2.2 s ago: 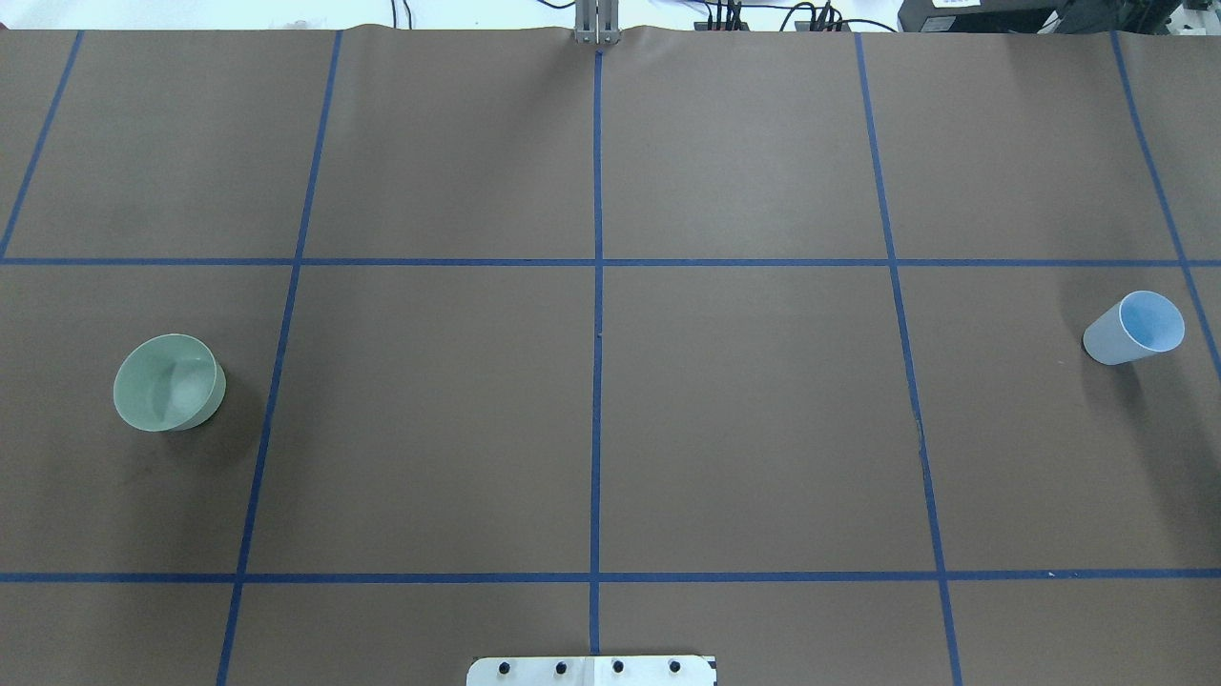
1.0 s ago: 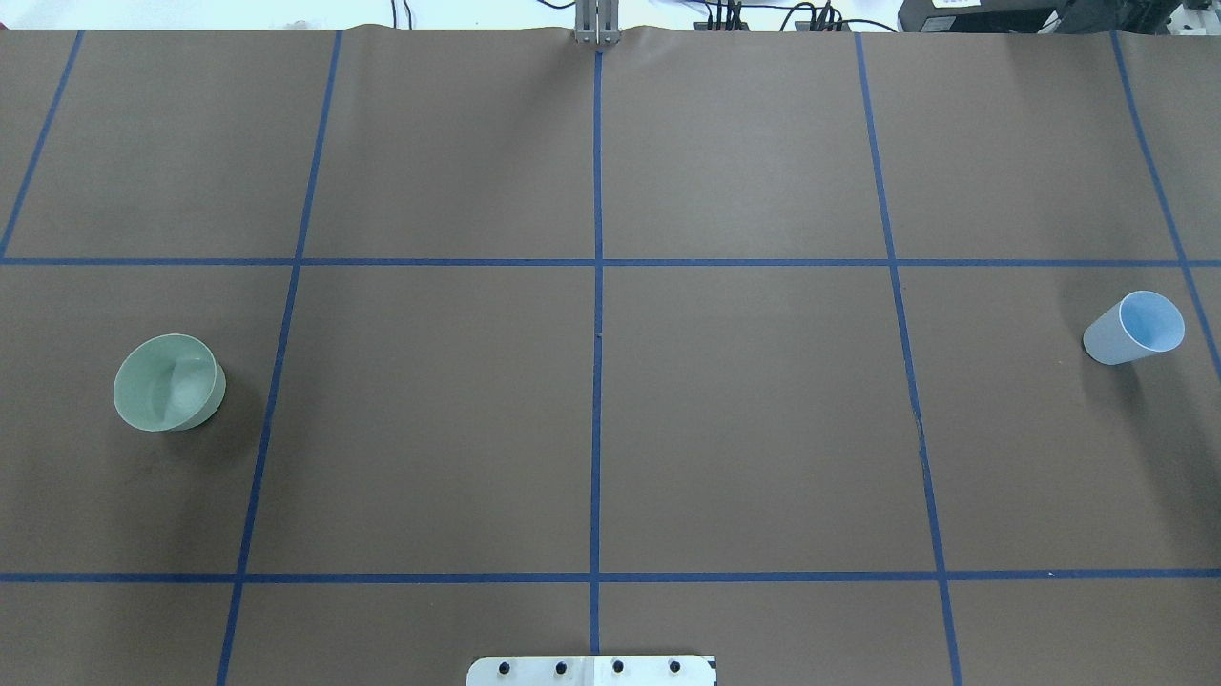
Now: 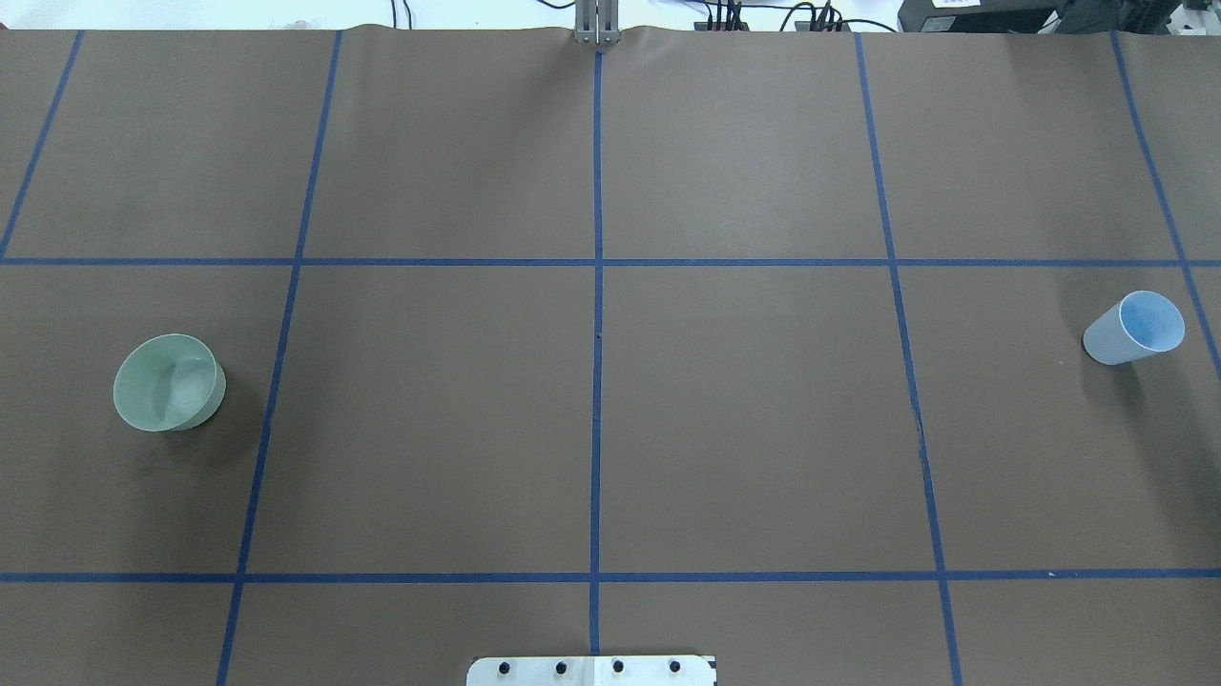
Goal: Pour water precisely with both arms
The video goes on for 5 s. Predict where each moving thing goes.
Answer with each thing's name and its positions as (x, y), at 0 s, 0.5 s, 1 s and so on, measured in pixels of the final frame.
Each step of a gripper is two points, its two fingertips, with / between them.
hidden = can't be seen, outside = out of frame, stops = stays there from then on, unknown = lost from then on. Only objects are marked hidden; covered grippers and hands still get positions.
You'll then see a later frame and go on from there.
pale green bowl: (170, 383) (170, 383) (170, 383) (170, 383) (170, 383) (170, 383) (167, 390) (201, 378) (307, 324) (475, 292) (584, 277)
robot's left gripper: outside outside outside/(11, 241) (64, 340)/(135, 321) (96, 374)/(166, 358) (101, 397)/(170, 382) (123, 404)/(138, 400) (128, 410)/(131, 410) (230, 353)/(233, 352) (450, 321)/(453, 319) (552, 305)/(554, 303)

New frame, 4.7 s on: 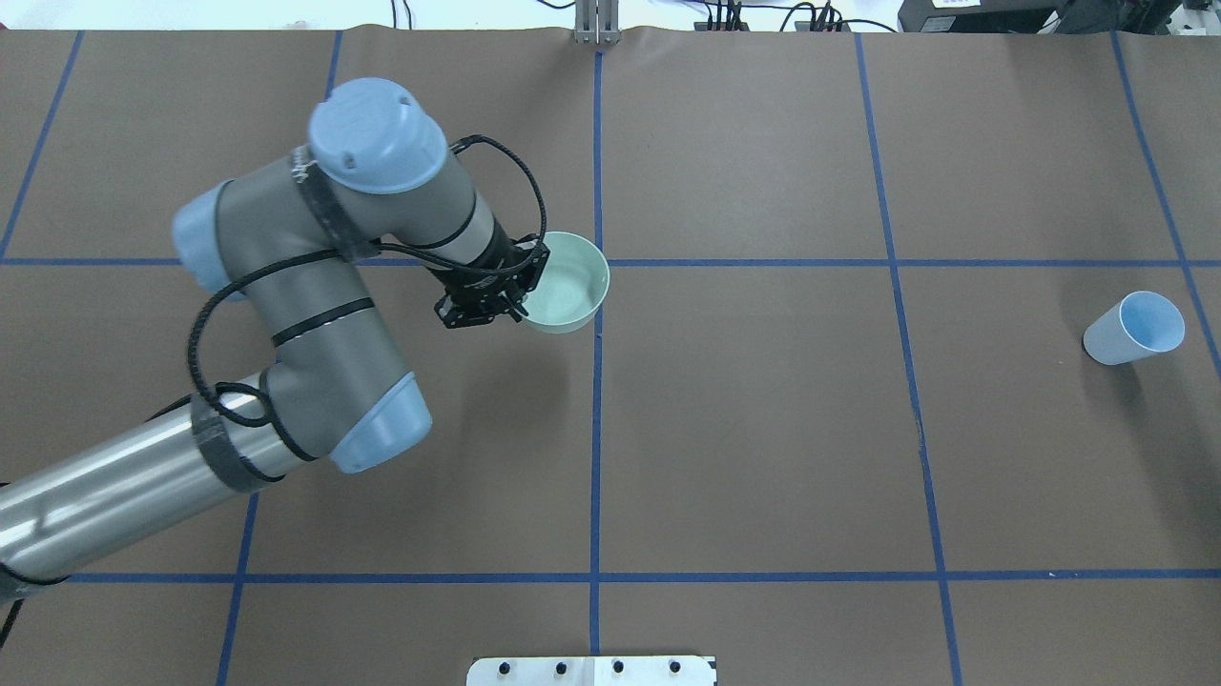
pale green bowl: (559, 282) (596, 275) (599, 278) stops
robot's left gripper: (518, 313)/(520, 312) (557, 305)/(559, 304) (570, 303)/(572, 302) (561, 313)/(581, 300) (534, 292)/(591, 255) (470, 298)/(535, 256) (457, 302)/(523, 259) (441, 306)/(507, 262) (438, 314)/(504, 272) stops
robot's right gripper: outside outside outside outside outside outside outside outside (1173, 352)/outside (1146, 375)/outside (1147, 376)/outside

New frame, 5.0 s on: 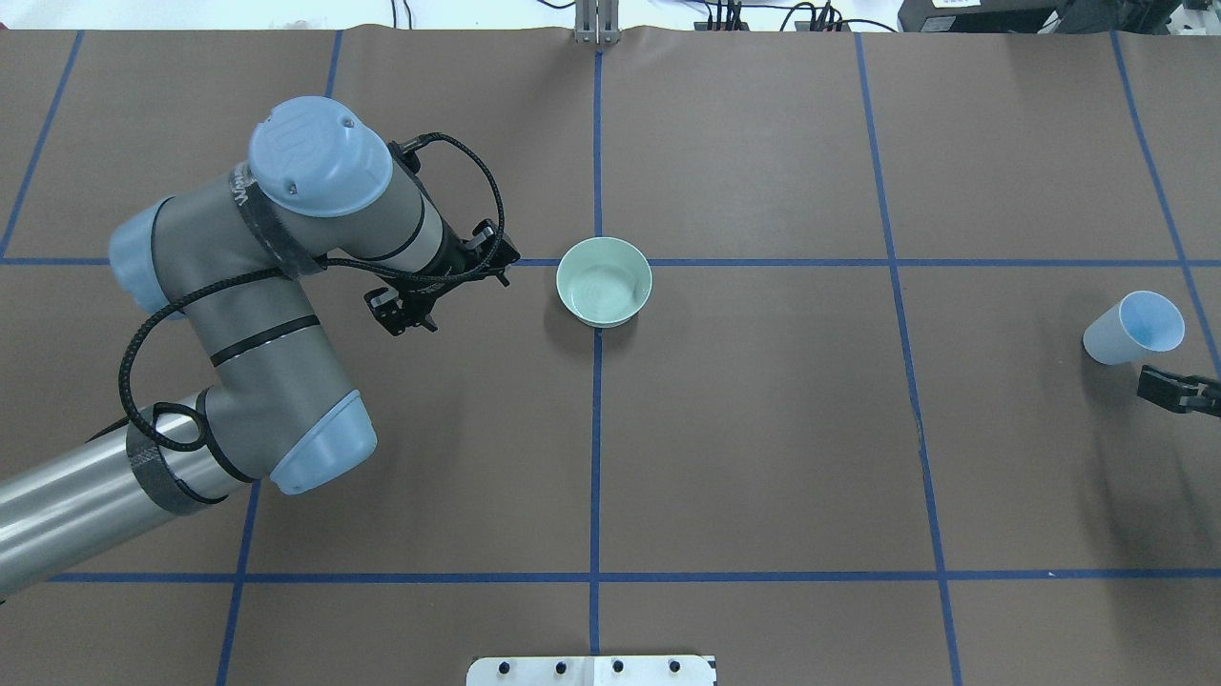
robot's right gripper: (1147, 376)/outside (1137, 367)/outside (1117, 358)/(1200, 361) (1103, 356)/(1184, 358) (1103, 354)/(1183, 356) (1092, 352)/(1170, 353) (1092, 353)/(1170, 354) (1101, 347)/(1179, 349) (1095, 335)/(1172, 338) (1096, 333)/(1174, 336) (1093, 325)/(1168, 327)

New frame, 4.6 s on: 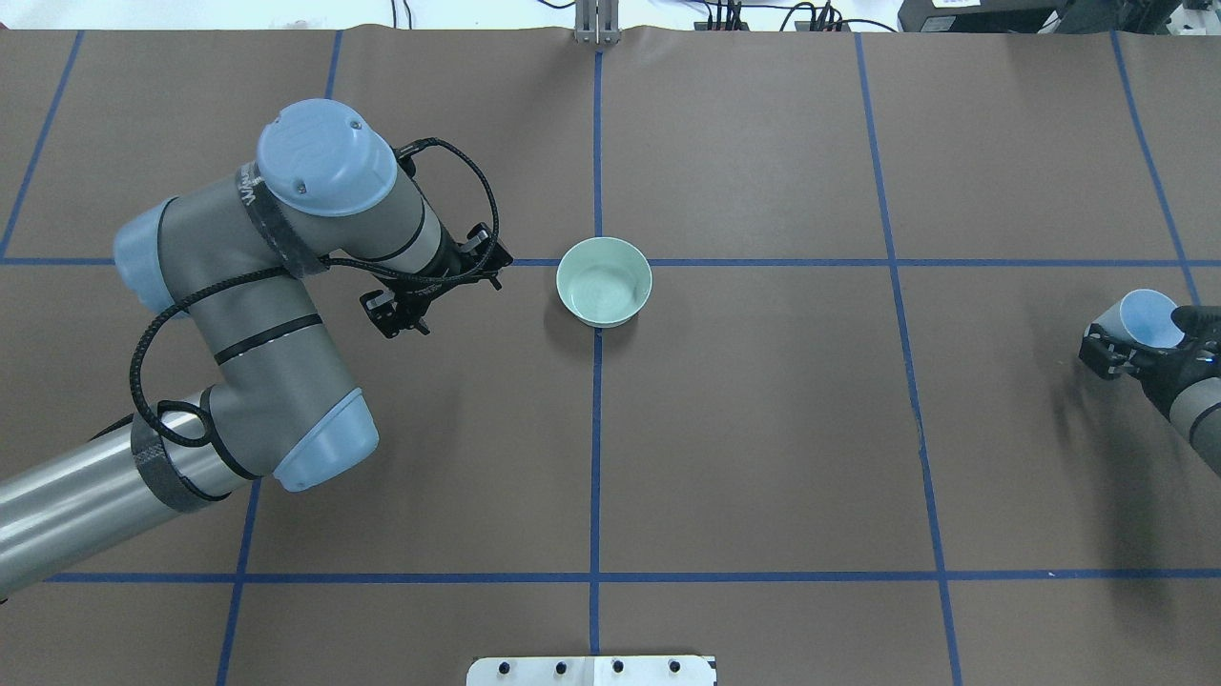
light blue cup: (1133, 326) (1135, 307) (1136, 287) (1129, 262) (1009, 196) (858, 149) (747, 188) (718, 241) (696, 282) hidden hidden
robot's left gripper: (427, 324)/(493, 284) (427, 324)/(493, 284) (428, 324)/(494, 284) (424, 316)/(491, 275) (333, 299)/(409, 268) (192, 266)/(275, 251) (126, 253)/(213, 247) (96, 255)/(184, 252) (55, 253)/(145, 254) (43, 253)/(133, 254) (41, 252)/(131, 253)
robot's right gripper: (1095, 332)/(1173, 335) (1094, 323)/(1169, 325) (1094, 311)/(1152, 312) (1088, 273)/(1146, 267) (978, 210)/(1030, 197) (816, 164)/(864, 133) (722, 219)/(763, 180) (711, 275)/(744, 229) (672, 314)/(701, 268) (654, 298)/(678, 248) (655, 288)/(672, 235)

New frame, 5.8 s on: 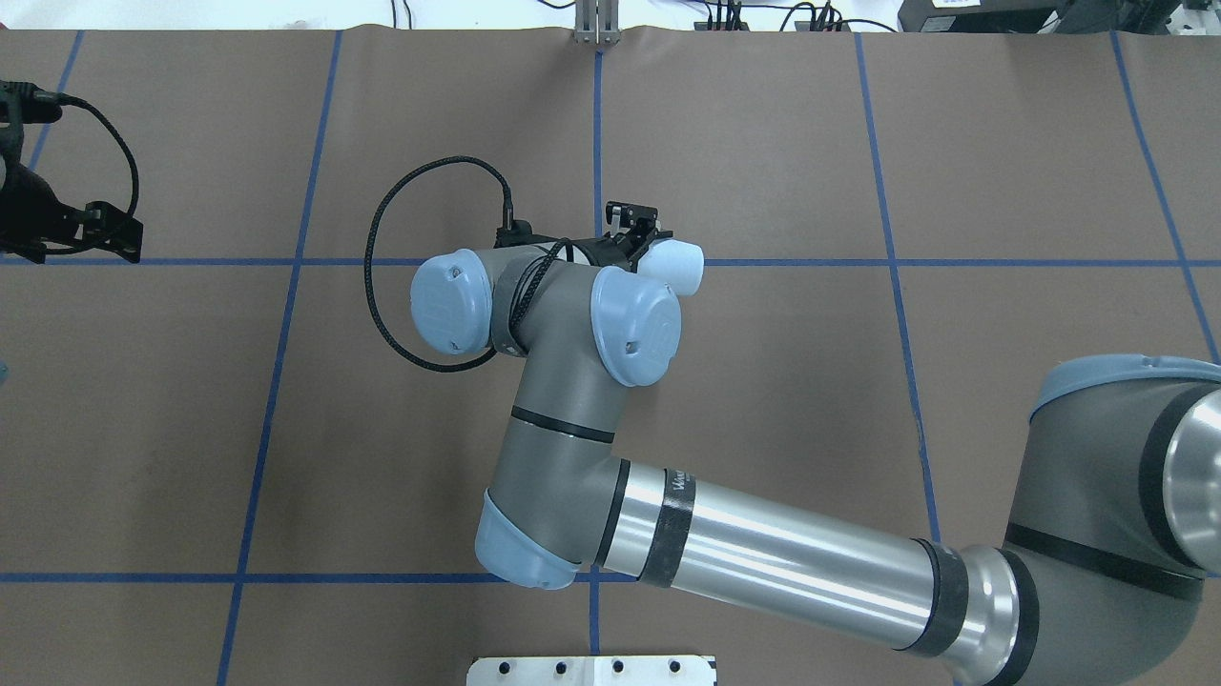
light blue cup: (660, 269) (660, 265) hidden hidden hidden (863, 212) (1003, 245) (1025, 304) (1046, 364) (1051, 390) (1050, 400)
robot's right gripper: (664, 294)/(668, 239) (666, 291)/(667, 235) (652, 297)/(659, 242) (642, 275)/(670, 226) (693, 218)/(744, 184) (822, 229)/(881, 211) (982, 261)/(1042, 251) (1008, 335)/(1067, 326) (1013, 383)/(1070, 374) (1014, 395)/(1069, 385) (1013, 406)/(1067, 396)

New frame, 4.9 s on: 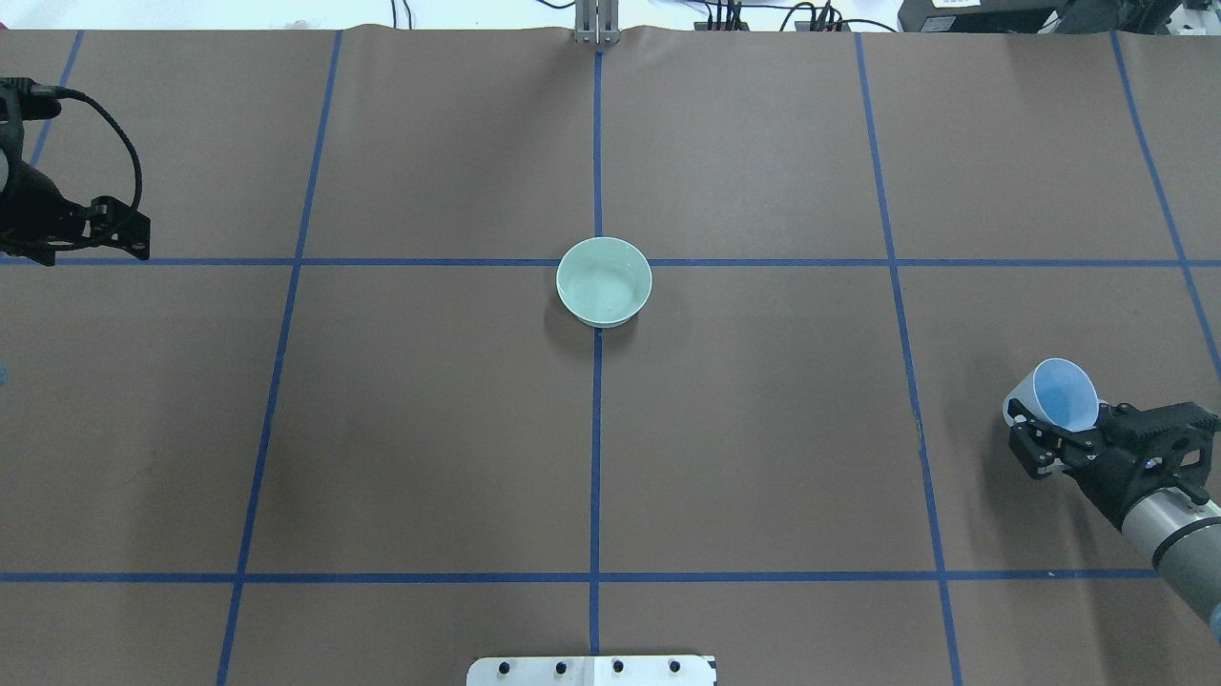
robot's left gripper: (54, 256)/(142, 252) (54, 257)/(141, 253) (54, 257)/(141, 253) (53, 256)/(141, 252) (57, 257)/(144, 253) (79, 246)/(165, 241) (250, 220)/(329, 203) (436, 245)/(508, 219) (510, 295)/(575, 271) (526, 311)/(585, 290) (562, 304)/(571, 300)
robot's right gripper: (1013, 404)/(1068, 393) (1011, 409)/(1067, 397) (1003, 413)/(1075, 397) (1007, 411)/(1079, 392) (1000, 397)/(1073, 373) (1025, 350)/(1097, 325) (1058, 252)/(1132, 227) (1118, 171)/(1191, 145) (1161, 165)/outside (1174, 170)/outside (1176, 171)/outside

